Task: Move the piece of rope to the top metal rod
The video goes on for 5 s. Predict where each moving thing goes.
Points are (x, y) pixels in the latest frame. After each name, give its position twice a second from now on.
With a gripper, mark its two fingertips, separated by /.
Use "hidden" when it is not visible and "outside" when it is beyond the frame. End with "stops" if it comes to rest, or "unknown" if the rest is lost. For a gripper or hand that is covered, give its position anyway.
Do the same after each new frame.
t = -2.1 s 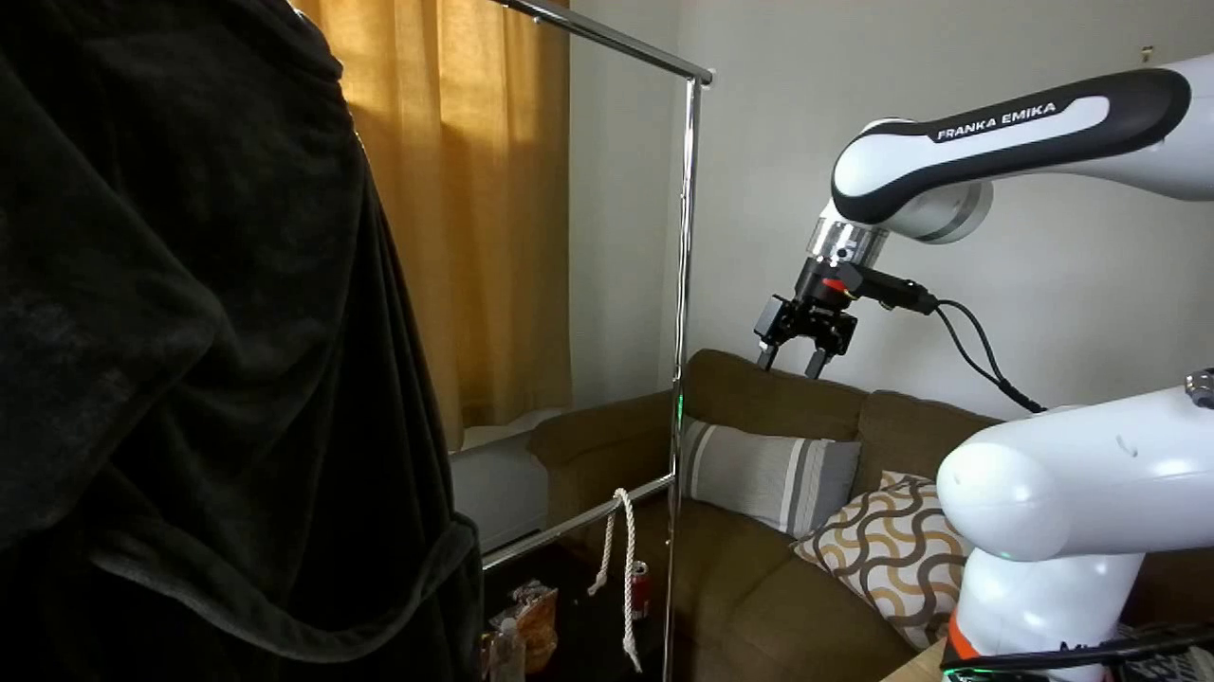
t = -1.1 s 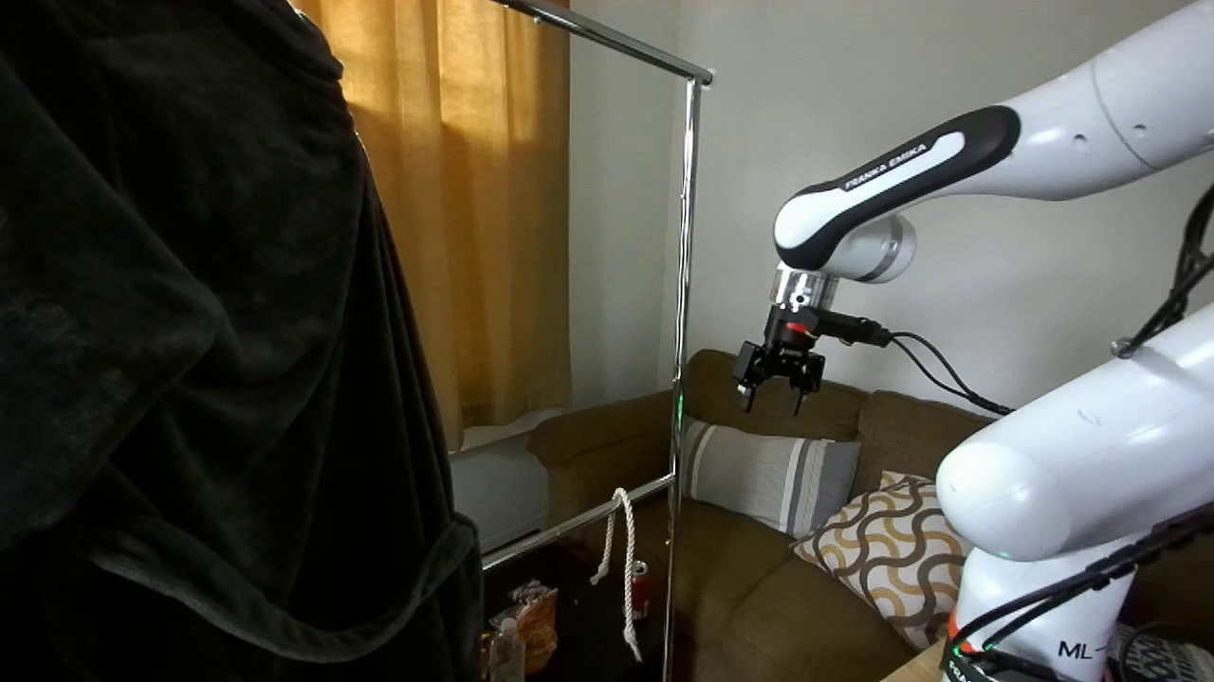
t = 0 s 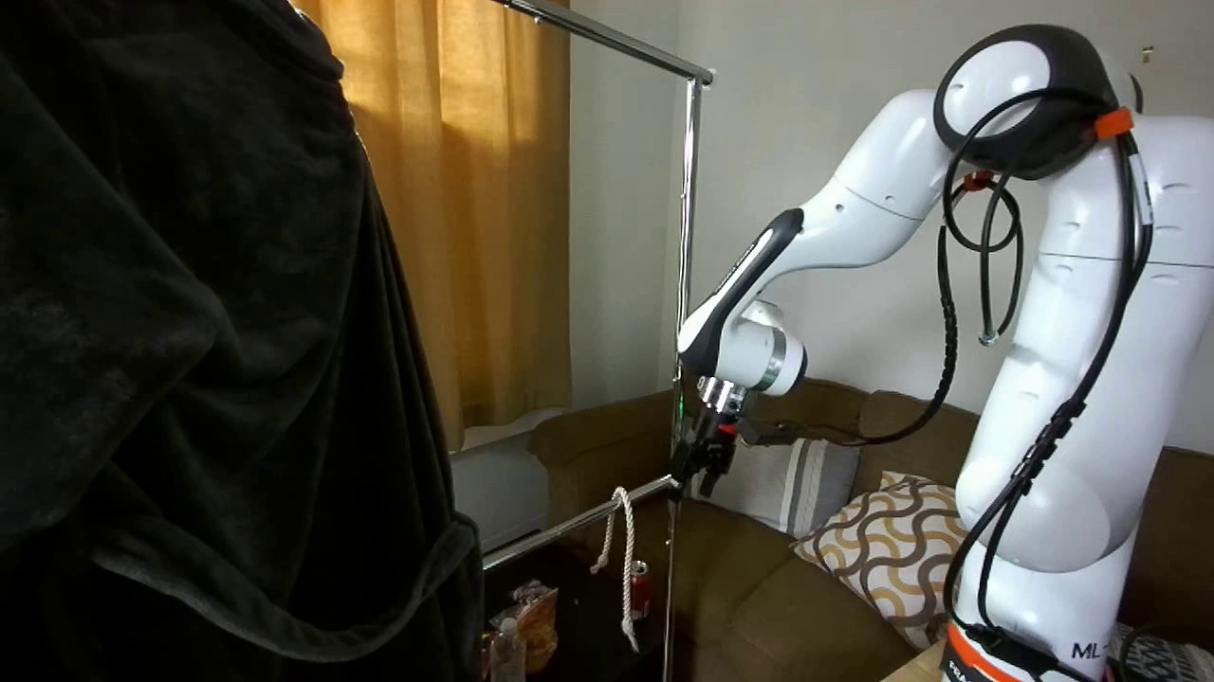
gripper: (703, 496)/(675, 502) (700, 502)/(673, 508) (694, 541)/(667, 553) (666, 541)/(634, 555) (655, 543)/(625, 558) (659, 553)/(631, 571) (649, 571)/(621, 591) (630, 573)/(603, 594) stops

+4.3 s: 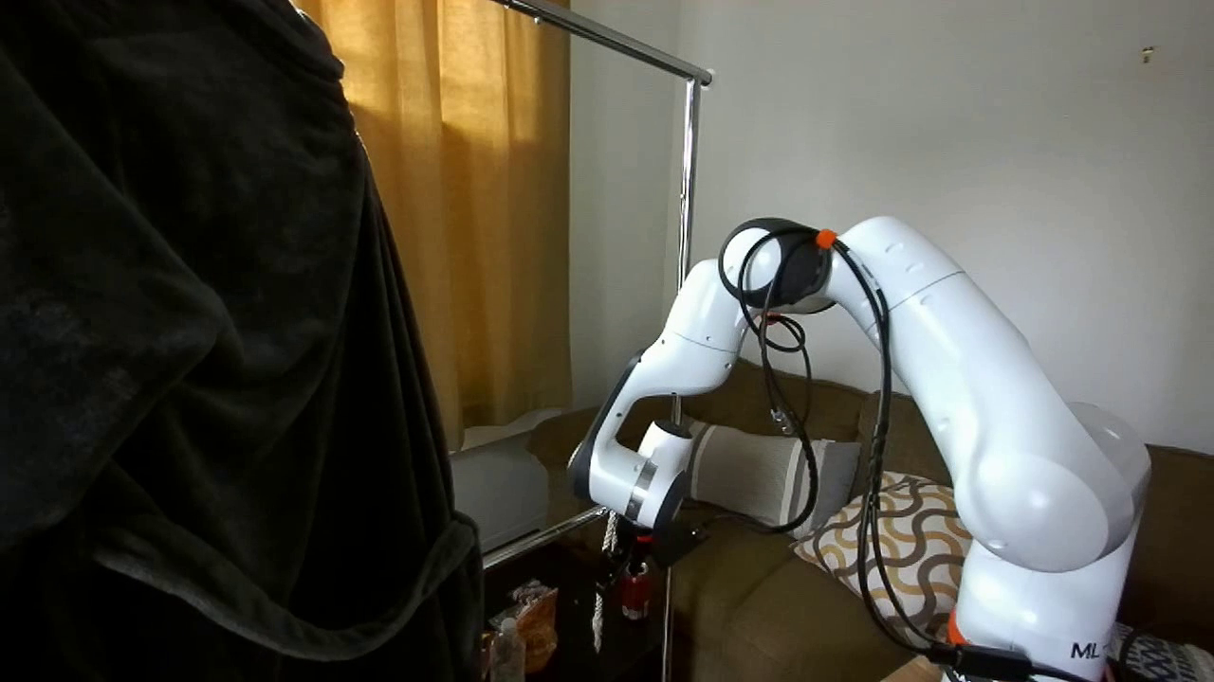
gripper: (630, 575)/(601, 595) (632, 580)/(599, 595) (619, 589)/(601, 596) (611, 594)/(611, 594) (627, 602)/(626, 602) (647, 605)/(636, 615) (633, 592)/(604, 611) (620, 588)/(589, 608) (616, 588)/(583, 605) (607, 596)/(586, 606) (600, 601)/(596, 604)

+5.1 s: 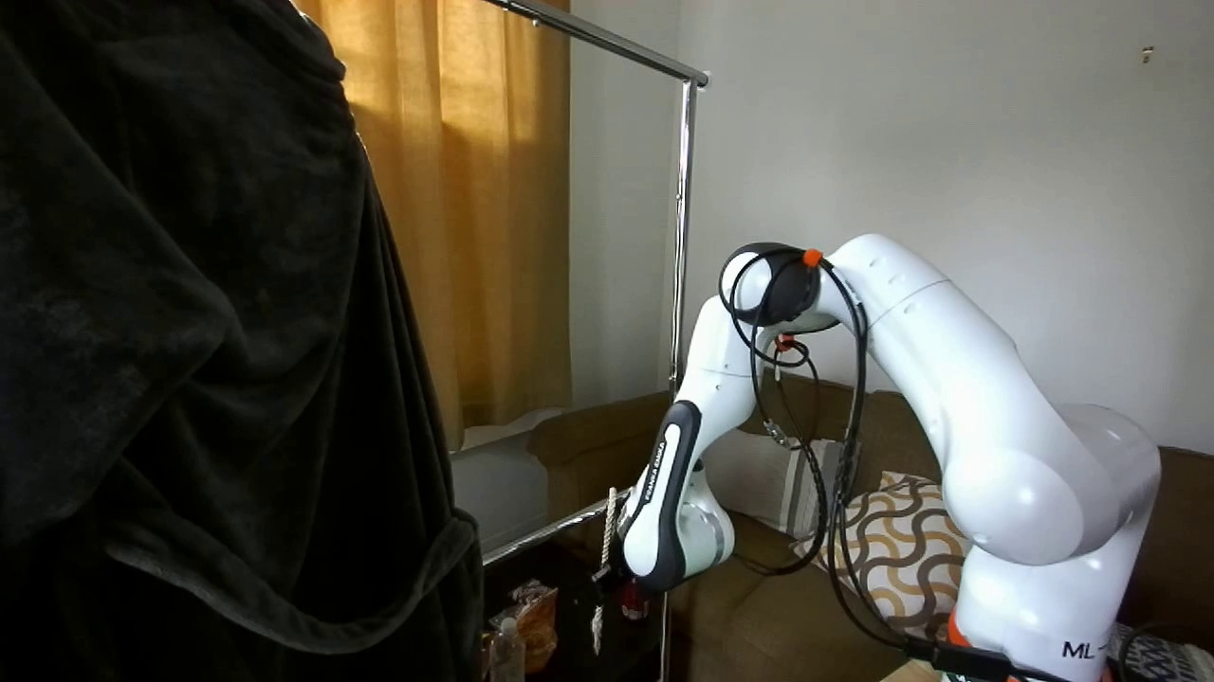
white rope: (605, 557) (621, 560) (630, 551) (625, 533) (599, 495) (575, 448) (577, 421) (579, 404) (561, 374) (559, 327) (563, 286)
gripper: (601, 601)/(597, 603) (629, 610)/(625, 613) (657, 577)/(653, 581) (660, 519)/(657, 523) (633, 464)/(631, 468) (615, 410)/(613, 415) (625, 359)/(622, 364) (622, 353)/(620, 358) (605, 319)/(602, 324) (598, 264)/(594, 269) (602, 201)/(598, 206)

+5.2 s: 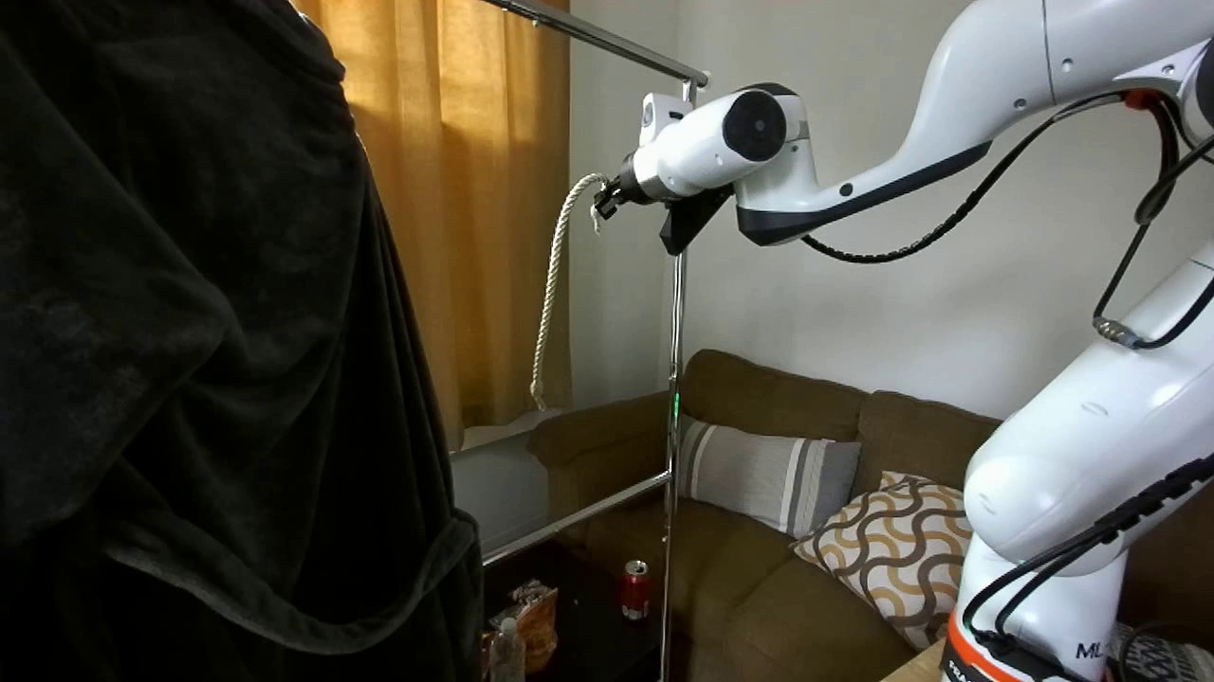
white rope: (561, 269) (575, 234) (589, 199) (601, 165) (604, 136) (607, 108) (602, 100) (595, 94) (576, 77) (565, 75) (575, 82)
gripper: (603, 195)/(599, 199) (603, 168)/(598, 172) (618, 127)/(612, 129) (646, 88)/(639, 89) (656, 44)/(649, 46) outside outside outside outside outside (612, 23)/(606, 22)

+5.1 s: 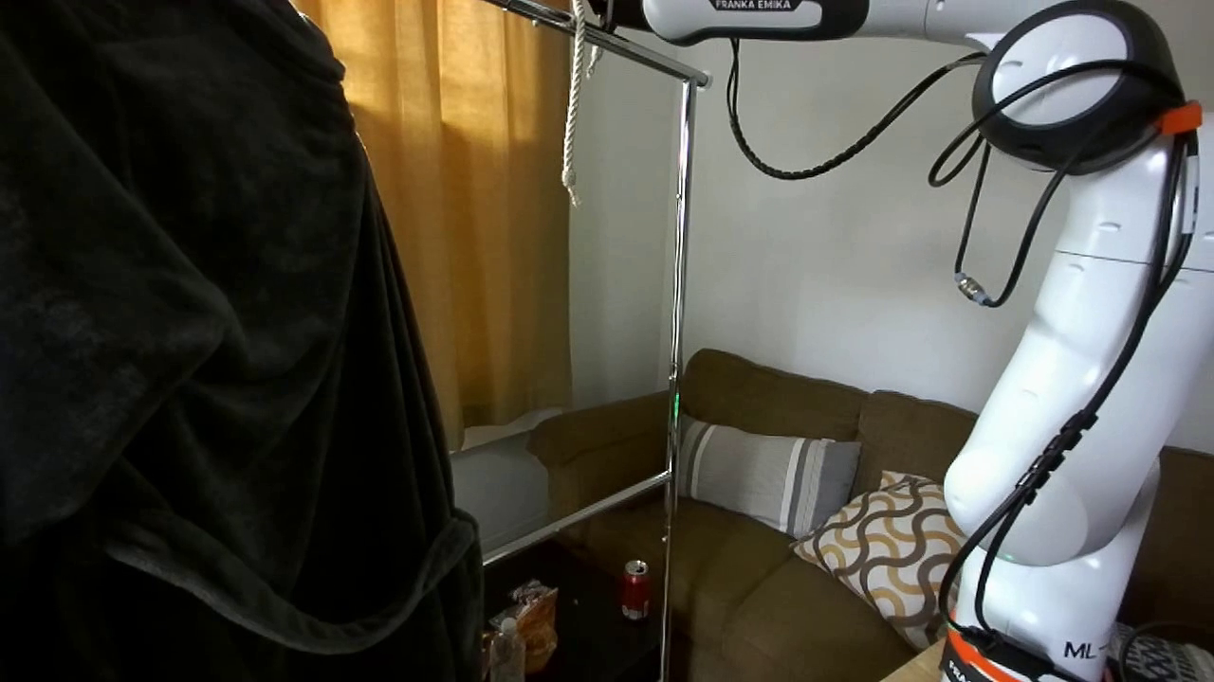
white rope: (577, 83) (586, 87) (594, 91) (593, 94) (592, 96) (592, 98) (593, 98) (593, 98) (596, 99) stops
gripper: (611, 28)/(605, 27) (607, 53)/(601, 53) (619, 57)/(592, 53) (630, 58)/(583, 52) (634, 69)/(588, 67) (638, 70)/(592, 65) (634, 70)/(589, 62) (618, 60)/(590, 54) (628, 49)/(583, 39) (633, 24)/(586, 11) (651, 3)/outside

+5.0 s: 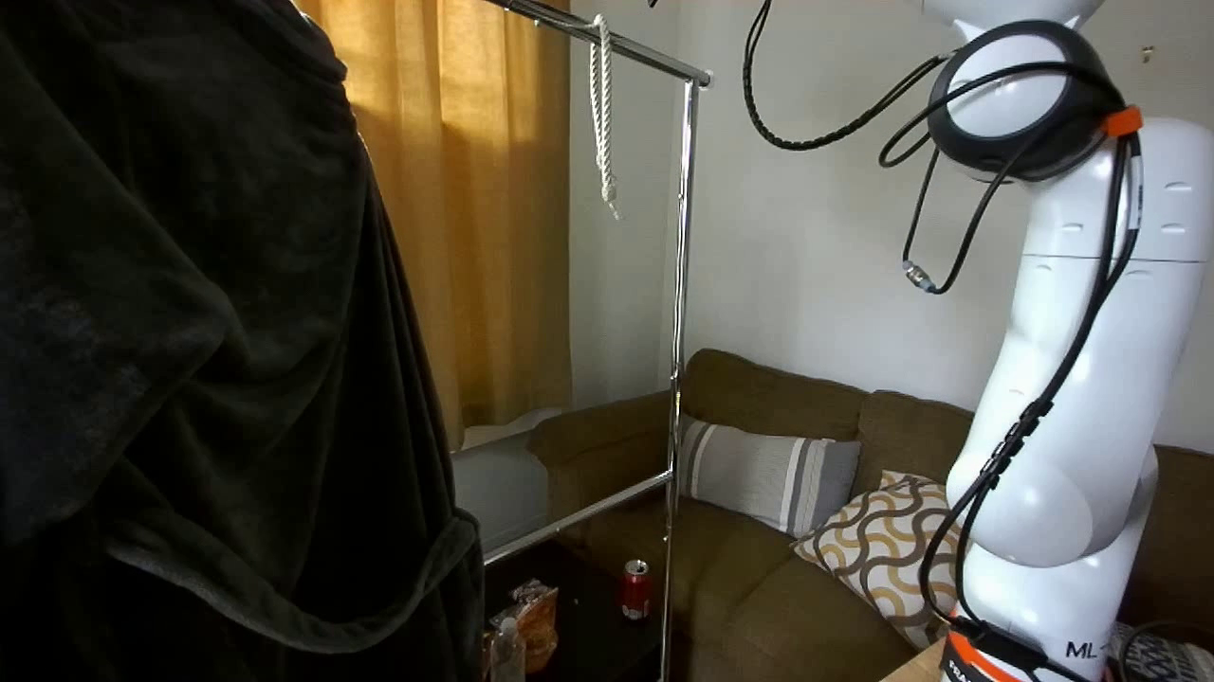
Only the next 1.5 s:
gripper: (651, 3)/outside outside (695, 11)/outside (696, 21)/outside

